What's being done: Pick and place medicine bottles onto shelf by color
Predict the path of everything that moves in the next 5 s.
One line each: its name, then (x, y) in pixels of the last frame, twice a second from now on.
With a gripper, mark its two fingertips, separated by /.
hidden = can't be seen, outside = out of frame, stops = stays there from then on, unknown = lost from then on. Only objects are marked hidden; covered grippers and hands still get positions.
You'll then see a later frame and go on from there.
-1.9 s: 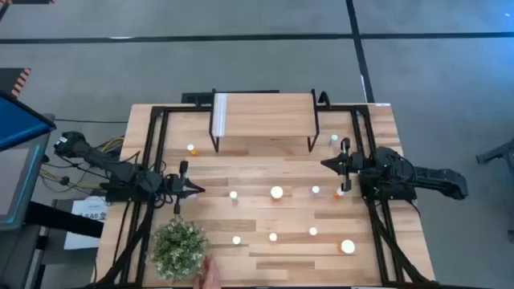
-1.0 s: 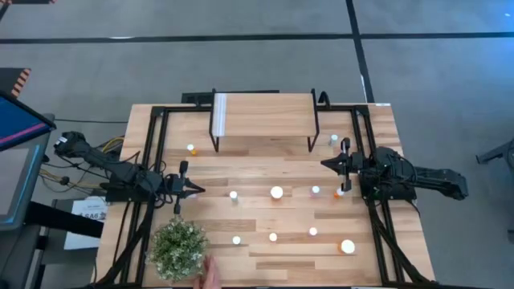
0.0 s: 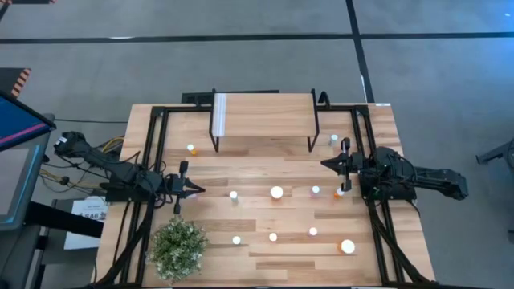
robot's left gripper: (205, 191)/(205, 191) (205, 191)/(205, 191) (205, 191)/(205, 191) (205, 191)/(205, 191) (204, 167)/(204, 167) (193, 147)/(193, 147) (191, 141)/(191, 141) (179, 136)/(179, 136) (179, 140)/(183, 143) (177, 138)/(187, 143) (184, 144)/(194, 149)

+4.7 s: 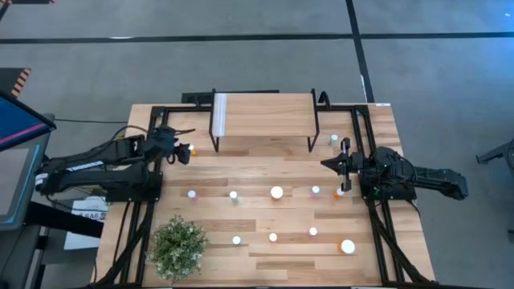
robot's left gripper: (180, 140)/(190, 146) (185, 144)/(195, 149) (188, 146)/(198, 151) (189, 147)/(199, 152) (189, 147)/(197, 151) (190, 148)/(196, 151) (189, 148)/(195, 151) (189, 148)/(194, 150) (189, 142)/(194, 144) (189, 131)/(194, 134) (192, 118)/(197, 120)

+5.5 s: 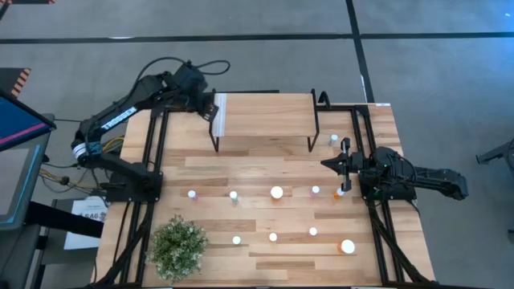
robot's left gripper: (206, 104)/(211, 107) (219, 97)/(224, 100) (218, 94)/(222, 97) (222, 97)/(226, 100) (221, 96)/(226, 100) (220, 97)/(225, 101) (220, 99)/(226, 104) (213, 96)/(221, 104) (210, 103)/(216, 113) (211, 129)/(215, 140) (221, 146)/(224, 158)

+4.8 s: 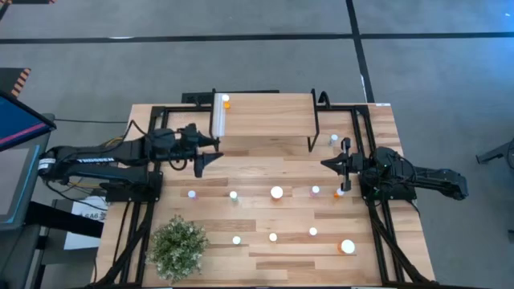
robot's left gripper: (220, 142)/(223, 153) (222, 150)/(224, 162) (223, 153)/(224, 165) (222, 151)/(222, 165) (219, 154)/(218, 167) (206, 158)/(204, 172) (206, 159)/(203, 173) (205, 159)/(201, 173) (211, 152)/(211, 165) stops
robot's right gripper: (321, 164)/(321, 162) (321, 163)/(321, 162) (322, 161)/(322, 160) (332, 150)/(332, 148) (319, 153)/(319, 148) (308, 166)/(308, 162) (303, 170)/(303, 166) (303, 170)/(303, 166) (303, 172)/(303, 167) (308, 170)/(308, 166) (305, 172)/(305, 168)

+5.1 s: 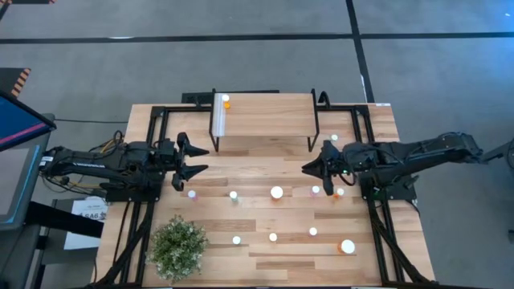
robot's left gripper: (209, 152)/(208, 165) (209, 153)/(208, 166) (207, 153)/(205, 166) (208, 154)/(207, 167) (207, 166)/(207, 178) (199, 171)/(199, 183) (195, 152)/(200, 164) (202, 153)/(206, 163) (206, 146)/(207, 159) (206, 145)/(206, 156) (206, 144)/(206, 154)
robot's right gripper: (301, 171)/(301, 167) (303, 169)/(303, 165) (303, 169)/(304, 166) (303, 169)/(304, 166) (304, 171)/(305, 167) (305, 173)/(305, 169) (316, 159)/(318, 156) (323, 151)/(328, 145) (332, 142)/(341, 137) stops

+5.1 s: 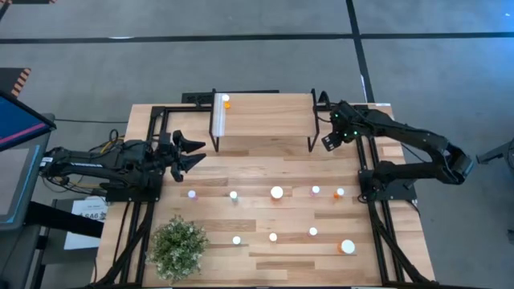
robot's right gripper: (330, 140)/(338, 136) (332, 136)/(340, 132) (328, 141)/(337, 137) (329, 137)/(338, 133) (327, 138)/(336, 134) (327, 139)/(333, 136) (329, 138)/(334, 136) (333, 127)/(338, 125) (333, 109)/(338, 106) (316, 100)/(322, 96) (302, 101)/(307, 97)

